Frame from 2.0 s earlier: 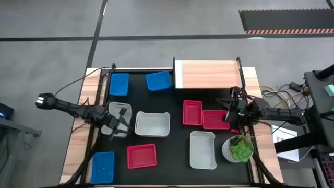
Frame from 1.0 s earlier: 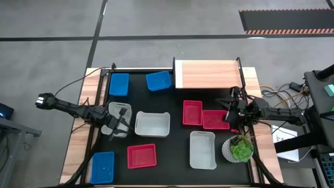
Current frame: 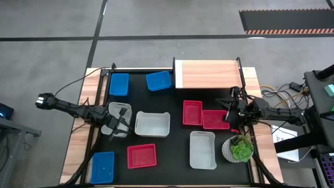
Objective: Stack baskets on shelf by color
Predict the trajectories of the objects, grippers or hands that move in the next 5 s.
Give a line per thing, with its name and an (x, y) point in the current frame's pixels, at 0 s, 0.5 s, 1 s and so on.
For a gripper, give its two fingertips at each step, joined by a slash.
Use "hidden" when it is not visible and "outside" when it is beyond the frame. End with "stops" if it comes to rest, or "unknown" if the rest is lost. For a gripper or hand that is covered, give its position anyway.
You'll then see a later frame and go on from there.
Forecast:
left gripper: (134, 130)/(130, 133) (134, 130)/(130, 133) (134, 130)/(130, 133) (132, 127)/(130, 131) (129, 121)/(128, 126) (118, 115)/(116, 121) (118, 105)/(116, 111) (149, 105)/(148, 111) (160, 111)/(158, 118) (164, 118)/(165, 127) (163, 122)/(169, 128)
right gripper: (215, 99)/(216, 101) (215, 99)/(216, 101) (215, 99)/(216, 101) (215, 99)/(216, 101) (215, 99)/(216, 101) (215, 99)/(216, 100) (219, 97)/(220, 99) (222, 99)/(222, 101) stops

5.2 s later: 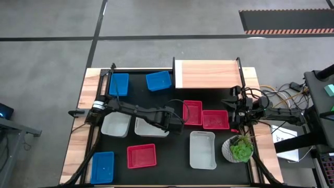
white plastic basket: (152, 124) (151, 124) (152, 123) (159, 123) (171, 118) (185, 93) (188, 74) (189, 71) stops
left gripper: (162, 124)/(170, 127) (165, 126)/(167, 127) (164, 128)/(166, 129) (163, 134)/(164, 136) (170, 133)/(170, 135) (178, 110)/(178, 112) (186, 89)/(187, 91) (189, 84)/(190, 87) stops

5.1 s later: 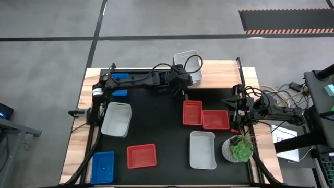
left gripper: (188, 83)/(189, 85) (188, 81)/(189, 88) (184, 81)/(185, 93) (176, 113)/(173, 125) (164, 129)/(160, 141) (152, 114)/(151, 123) (146, 104)/(147, 111) (146, 103)/(147, 109) stops
right gripper: (221, 100)/(221, 101) (221, 99)/(221, 101) (221, 99)/(221, 101) (220, 100)/(220, 101) (219, 101)/(219, 102) (219, 99)/(219, 100) (219, 96)/(219, 97) (207, 101)/(208, 104) (197, 106)/(199, 113) (194, 107)/(198, 121) (195, 110)/(198, 121)

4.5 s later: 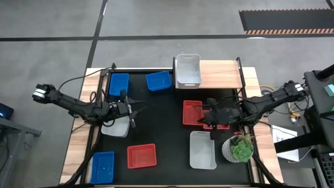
red plastic basket: (193, 113) (193, 113) (193, 113) (193, 113) (193, 113) (193, 113) (189, 117) (189, 110) (197, 85) (212, 69) (214, 68)
right gripper: (194, 107)/(198, 121) (195, 110)/(198, 121) (192, 113)/(194, 124) (191, 114)/(192, 125) (190, 116)/(191, 126) (189, 120)/(190, 125) (188, 124)/(189, 126) (190, 118)/(192, 121) (198, 96)/(199, 98) (210, 79)/(211, 82) (212, 77)/(213, 79)

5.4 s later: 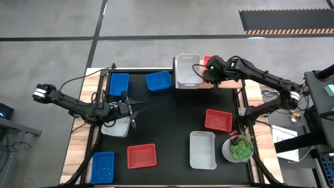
blue plastic basket: (119, 85) (119, 85) (119, 85) (119, 85) (119, 85) (119, 85) (119, 85) (119, 85) (119, 85) (119, 84) (122, 77)
left gripper: (147, 101)/(148, 107) (147, 101)/(148, 107) (147, 101)/(148, 107) (147, 101)/(148, 107) (147, 101)/(148, 107) (150, 104)/(152, 109) (146, 100)/(148, 106) (135, 92)/(139, 98) (124, 85)/(131, 88) (126, 86)/(128, 86) (128, 81)/(130, 82)
right gripper: (210, 78)/(211, 80) (209, 79)/(210, 81) (209, 76)/(210, 83) (206, 73)/(208, 83) (201, 75)/(203, 88) (187, 98)/(189, 107) (187, 114)/(190, 121) (193, 117)/(195, 125) (196, 116)/(198, 125) stops

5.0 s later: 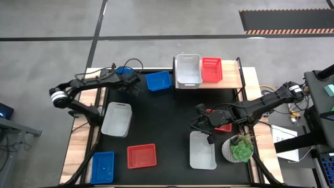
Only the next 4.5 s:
blue plastic basket: (122, 77) (137, 78) (154, 116) (167, 127) (169, 129) (168, 130) (170, 128) (178, 113) (200, 85) (224, 74)
left gripper: (128, 81)/(130, 82) (131, 86)/(132, 88) (146, 122)/(145, 124) (156, 131)/(155, 133) (157, 132)/(156, 134) (157, 131)/(154, 135) (155, 127)/(152, 136) (150, 117)/(143, 126) (149, 112)/(139, 120) (150, 112)/(139, 119)
right gripper: (196, 116)/(198, 125) (196, 116)/(198, 125) (192, 116)/(194, 128) (183, 120)/(188, 132) (169, 123)/(179, 133) (168, 126)/(173, 132) (170, 128)/(172, 130) (179, 114)/(181, 116) (204, 90)/(205, 92) (226, 82)/(227, 84)

